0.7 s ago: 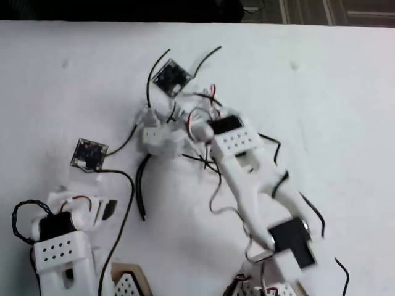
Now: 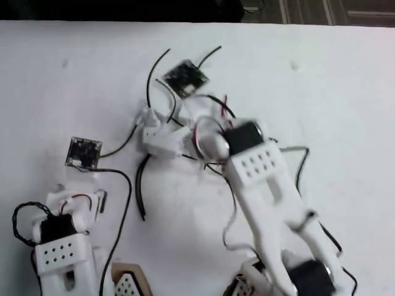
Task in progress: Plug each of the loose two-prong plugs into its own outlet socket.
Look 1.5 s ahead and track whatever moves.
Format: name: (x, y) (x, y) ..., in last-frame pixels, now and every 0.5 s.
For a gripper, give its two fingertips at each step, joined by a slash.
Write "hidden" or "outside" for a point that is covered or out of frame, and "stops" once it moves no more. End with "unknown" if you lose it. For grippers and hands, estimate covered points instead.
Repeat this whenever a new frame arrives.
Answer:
left gripper: (106, 193)/(100, 195) (93, 198)/(87, 198) (108, 202)/(102, 202) (123, 207)/(117, 205)
right gripper: (187, 141)/(197, 133) (211, 175)/(222, 170) (219, 186)/(230, 183) (226, 197)/(238, 195)

